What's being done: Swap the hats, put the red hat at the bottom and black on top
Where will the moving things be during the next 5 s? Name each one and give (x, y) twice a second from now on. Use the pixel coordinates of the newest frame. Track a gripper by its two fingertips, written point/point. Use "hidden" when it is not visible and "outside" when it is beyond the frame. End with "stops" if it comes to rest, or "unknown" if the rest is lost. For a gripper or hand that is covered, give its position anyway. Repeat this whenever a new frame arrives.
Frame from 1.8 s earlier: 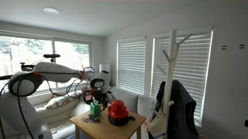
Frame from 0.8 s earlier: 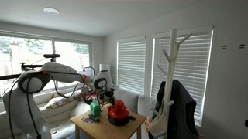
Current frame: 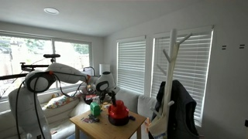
red hat: (118, 110) (118, 110) (118, 109) (118, 105) (113, 101) (109, 105) (109, 113) (110, 121) (110, 127) (110, 130) (110, 130)
gripper: (116, 106)/(115, 100) (117, 106)/(117, 103) (118, 105)/(118, 105) (117, 101)/(117, 100) (112, 95)/(112, 95) (107, 98)/(107, 97) (107, 108)/(107, 108) (109, 113)/(109, 113) (109, 116)/(109, 114) (111, 120)/(110, 112) (114, 115)/(113, 107)

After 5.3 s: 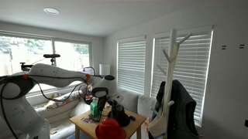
black hat: (119, 116) (119, 116) (119, 116) (119, 116) (119, 117) (122, 113) (125, 109) (122, 98) (115, 95) (109, 98) (106, 104)
gripper: (115, 117)/(115, 108) (118, 115)/(117, 107) (119, 115)/(117, 108) (121, 114)/(119, 108) (120, 113)/(120, 111) (121, 112)/(121, 112) (123, 103)/(123, 103) (121, 93)/(121, 92) (114, 88)/(114, 88) (108, 92)/(108, 92) (107, 98)/(107, 97)

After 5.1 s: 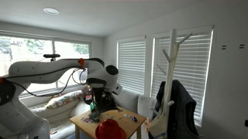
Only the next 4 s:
black hat: (105, 104) (104, 113) (107, 120) (108, 124) (108, 128) (111, 126) (114, 123) stops
gripper: (107, 99)/(106, 98) (105, 106)/(105, 105) (107, 112)/(106, 111) (109, 117)/(108, 116) (109, 121)/(109, 120) (113, 122)/(113, 121) (118, 119)/(118, 118) (121, 112)/(117, 107) (119, 105)/(114, 99)

